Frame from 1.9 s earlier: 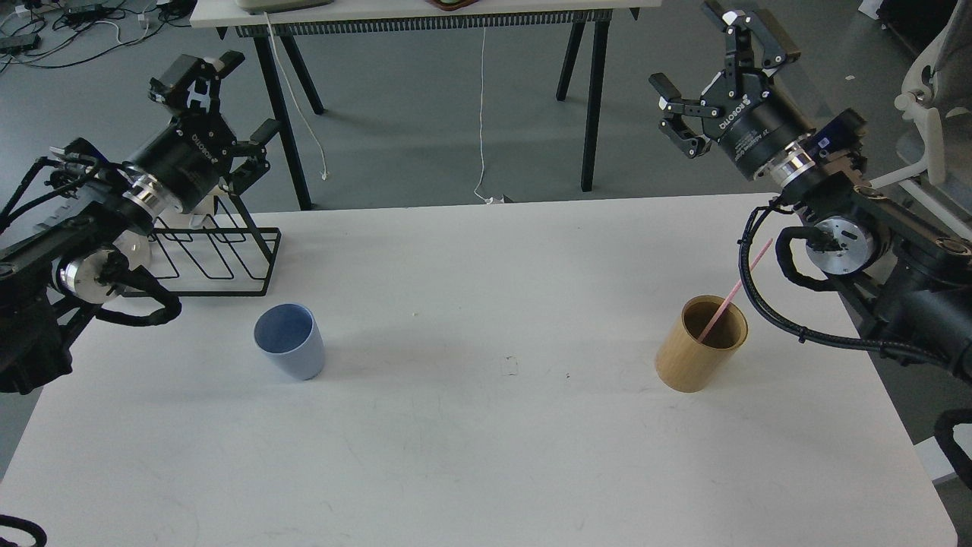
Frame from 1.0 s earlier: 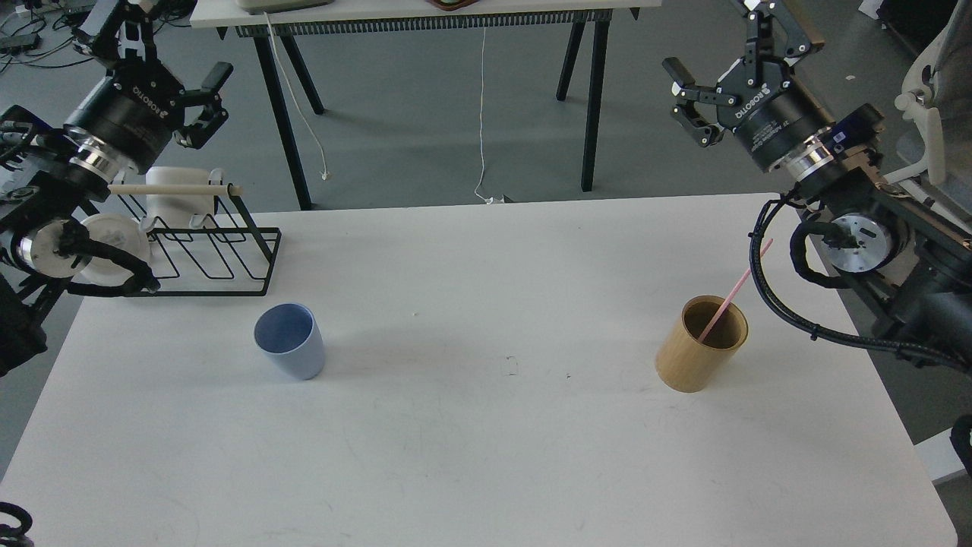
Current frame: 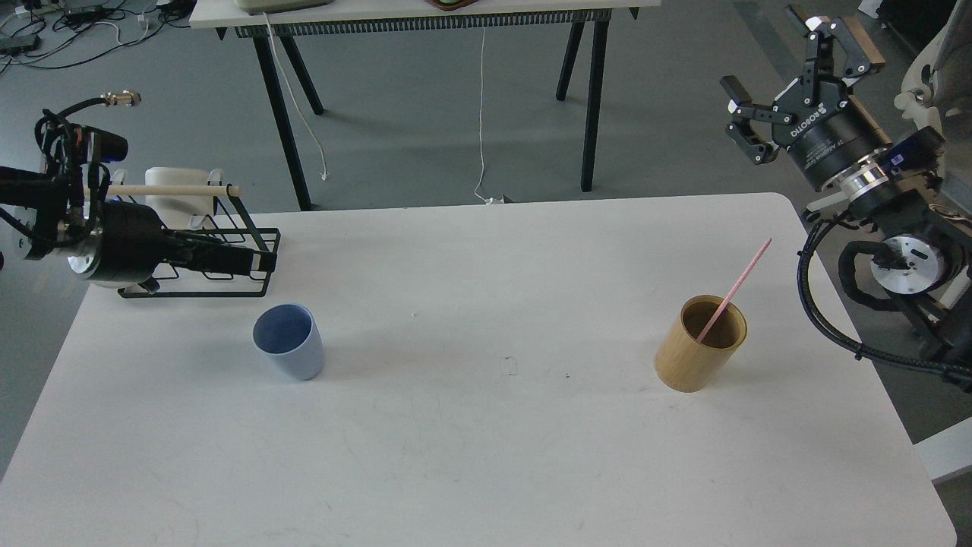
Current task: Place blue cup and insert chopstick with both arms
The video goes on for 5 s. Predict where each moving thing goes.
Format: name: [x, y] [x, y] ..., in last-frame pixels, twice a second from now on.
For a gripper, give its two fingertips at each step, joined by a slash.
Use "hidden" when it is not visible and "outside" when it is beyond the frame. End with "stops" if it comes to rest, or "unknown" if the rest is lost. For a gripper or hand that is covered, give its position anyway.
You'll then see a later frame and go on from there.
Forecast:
blue cup: [289, 342] [289, 342] [289, 342] [289, 342] [290, 336] [326, 303] [431, 267] [486, 276] [481, 306] [478, 315] [501, 320]
robot's left gripper: [268, 259]/[221, 248] [250, 317]/[203, 304] [269, 322]/[225, 311] [274, 330]/[241, 323] [264, 315]/[262, 315] [274, 309]/[274, 309] [409, 216]/[409, 216] [488, 260]/[488, 260] [462, 281]/[462, 281] [469, 293]/[458, 280] [531, 288]/[490, 265]
robot's right gripper: [791, 11]/[731, 76] [803, 11]/[742, 76] [816, 14]/[755, 79] [822, 15]/[760, 80] [835, 14]/[771, 78] [836, 18]/[772, 82] [964, 6]/[882, 62] outside outside outside outside

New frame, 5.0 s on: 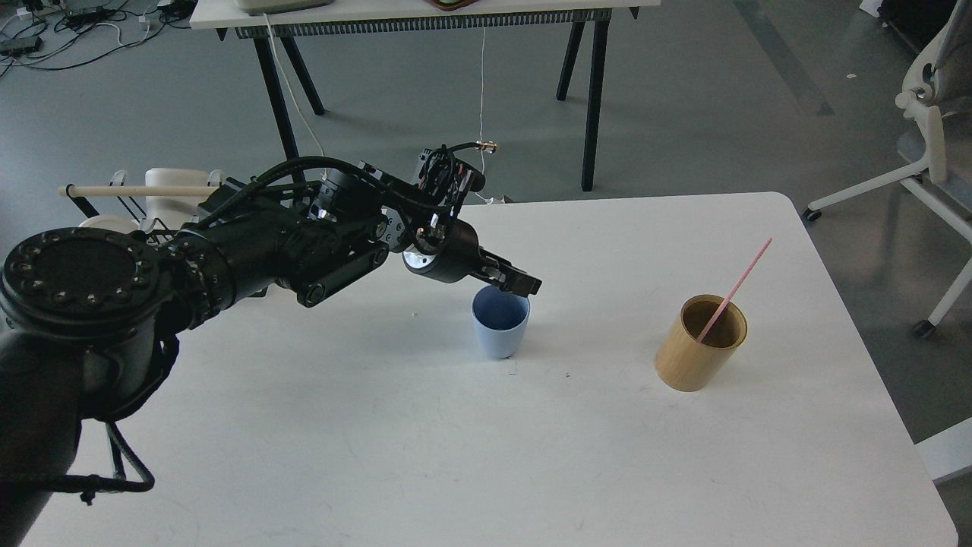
pink chopstick: [723, 307] [723, 307] [723, 307] [723, 307] [723, 307] [723, 307] [723, 307] [732, 288] [772, 204] [602, 155] [521, 205]
robot's left gripper: [534, 285]/[493, 262] [528, 67]/[509, 117] [478, 7]/[481, 73] [479, 27]/[481, 90] [471, 45]/[474, 106] [471, 49]/[474, 110] [470, 53]/[474, 113] [473, 59]/[476, 119] [466, 65]/[469, 124] [393, 115]/[399, 169] [381, 122]/[389, 176]
robot's right gripper: outside outside [907, 162]/[939, 188] [813, 262]/[856, 263] [741, 276]/[767, 277] [730, 275]/[743, 275] [732, 274]/[736, 274] [741, 260]/[741, 260] [789, 168]/[789, 168] [608, 118]/[608, 118] [520, 176]/[520, 176]

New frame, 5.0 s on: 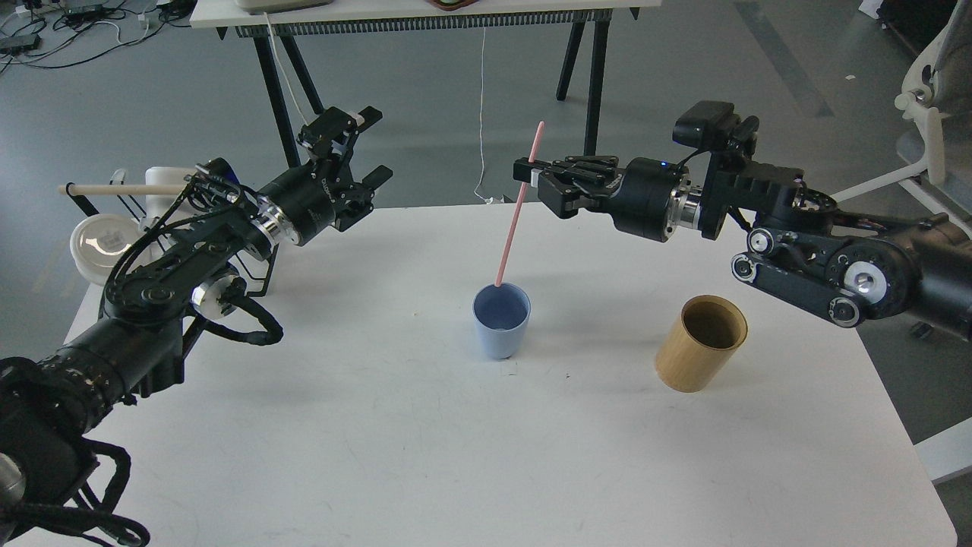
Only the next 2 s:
pink chopstick: [519, 207] [508, 253] [495, 277] stops
robot's left gripper: [381, 122]/[389, 176] [383, 123]/[391, 177] [382, 123]/[391, 177] [357, 79]/[376, 136] [321, 101]/[350, 158]
robot's right gripper: [520, 178]/[520, 177] [504, 225]/[511, 221] [492, 231]/[529, 209] [658, 22]/[663, 69] [765, 63]/[711, 130]

